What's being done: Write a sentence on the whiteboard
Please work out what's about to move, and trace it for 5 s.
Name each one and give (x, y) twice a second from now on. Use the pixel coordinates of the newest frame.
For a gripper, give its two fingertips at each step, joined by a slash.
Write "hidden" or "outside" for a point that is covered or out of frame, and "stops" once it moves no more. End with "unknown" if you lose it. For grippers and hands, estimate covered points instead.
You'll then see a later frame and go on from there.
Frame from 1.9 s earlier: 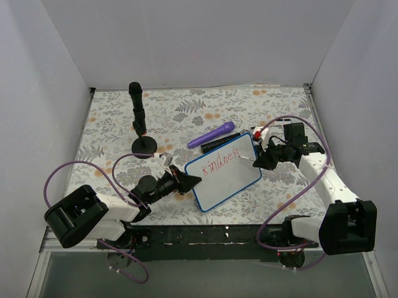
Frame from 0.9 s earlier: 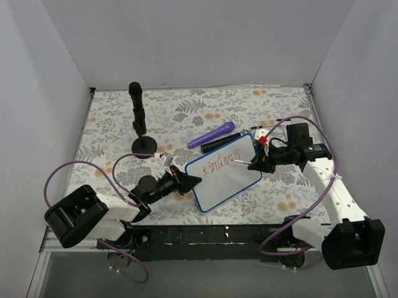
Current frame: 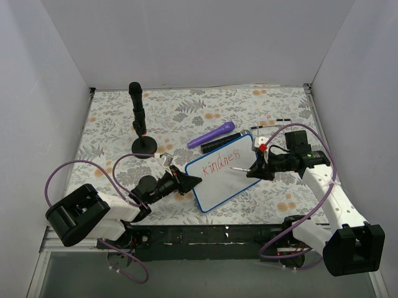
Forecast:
white marker with red ink: (243, 170) (243, 170) (230, 181) (222, 184) (221, 183) (220, 185) (219, 187) (221, 186) (221, 178) (222, 176) (221, 174)
robot's right gripper: (246, 173)/(247, 172) (246, 173)/(246, 172) (237, 181)/(237, 180) (224, 185)/(224, 184) (225, 185)/(225, 184) (224, 186)/(224, 185) (223, 191)/(223, 189) (226, 189)/(226, 188) (225, 181)/(225, 180) (226, 177)/(226, 176) (225, 175)/(225, 174)

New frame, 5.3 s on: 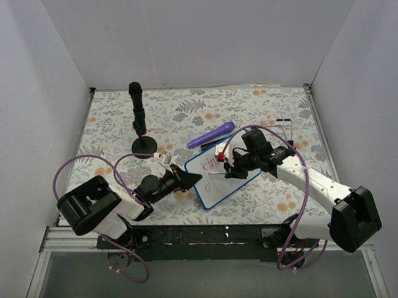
white marker with red ink: (221, 173) (223, 179) (225, 185) (224, 183) (224, 180) (226, 183) (228, 185) (229, 181) (231, 176) stops
robot's right gripper: (225, 175)/(225, 174) (226, 181)/(226, 179) (229, 188)/(229, 187) (227, 184)/(227, 183) (228, 181)/(228, 180) (230, 184)/(230, 183) (232, 187)/(232, 186) (233, 180)/(233, 178) stops

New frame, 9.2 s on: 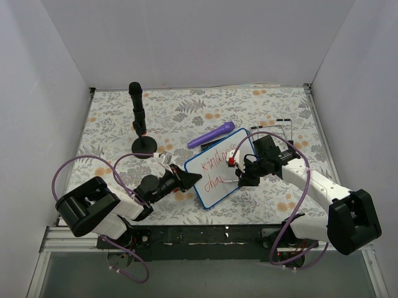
white marker with red ink: (234, 181) (235, 180) (236, 178) (236, 177) (236, 173) (239, 171) (241, 170) (240, 171) (240, 173) (237, 174) (236, 176)
robot's right gripper: (238, 183)/(238, 182) (235, 178)/(236, 177) (237, 176)/(238, 174) (242, 184)/(242, 183) (239, 176)/(239, 175) (243, 175)/(243, 173) (244, 173)/(245, 172) (245, 174)/(245, 173) (242, 176)/(243, 175) (241, 177)/(241, 176) (240, 180)/(240, 178)

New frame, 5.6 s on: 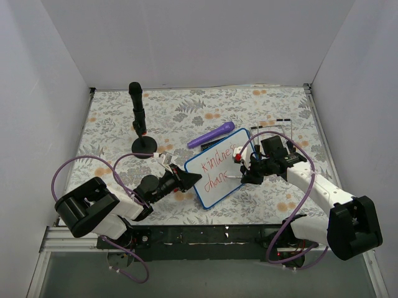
white marker with red ink: (238, 177) (239, 173) (238, 171) (239, 176) (240, 181) (237, 175) (241, 170) (243, 168) (242, 171) (242, 173) (241, 174)
robot's right gripper: (241, 180)/(242, 178) (243, 176)/(243, 175) (242, 174)/(243, 173) (244, 178)/(245, 177) (246, 185)/(246, 184) (240, 178)/(240, 177) (246, 170)/(246, 169) (246, 168)/(247, 167) (244, 171)/(244, 170) (245, 176)/(246, 175) (245, 177)/(246, 176)

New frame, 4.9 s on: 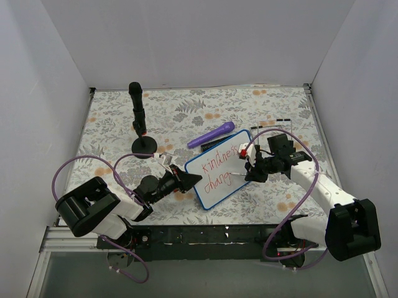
white marker with red ink: (241, 174) (243, 172) (242, 169) (241, 173) (243, 174) (245, 170) (246, 167) (246, 168) (248, 169) (246, 175) (248, 169)
robot's right gripper: (245, 177)/(246, 176) (246, 176)/(247, 174) (246, 172)/(246, 171) (243, 176)/(244, 175) (246, 178)/(246, 177) (249, 174)/(249, 173) (250, 170)/(250, 169) (248, 172)/(248, 171) (252, 172)/(252, 171) (250, 179)/(250, 177) (251, 171)/(251, 170)

